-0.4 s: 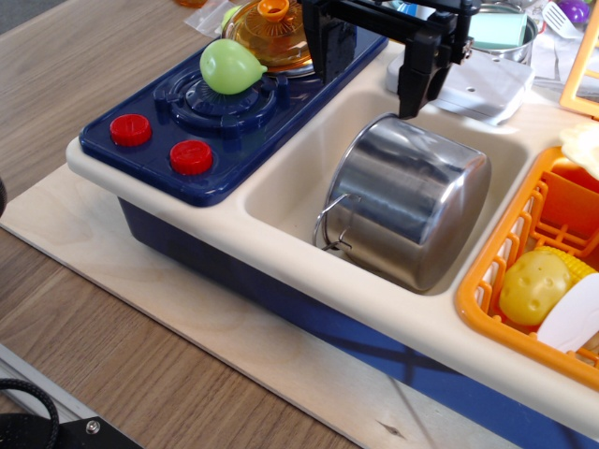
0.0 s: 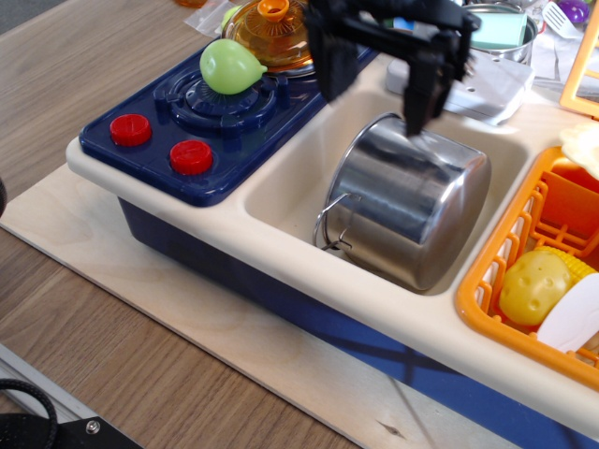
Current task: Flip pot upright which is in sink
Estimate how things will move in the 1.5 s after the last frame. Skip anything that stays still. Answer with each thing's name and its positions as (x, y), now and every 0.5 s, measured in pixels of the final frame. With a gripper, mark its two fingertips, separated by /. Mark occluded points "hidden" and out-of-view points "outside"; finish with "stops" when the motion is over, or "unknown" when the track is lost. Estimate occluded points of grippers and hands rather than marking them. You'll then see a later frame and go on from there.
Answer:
stainless steel pot: (407, 201) (407, 201) (416, 197) (385, 188)
black robot gripper: (332, 100)/(413, 135) (335, 151)/(408, 153) (366, 158)/(436, 154) (409, 182)/(444, 191)

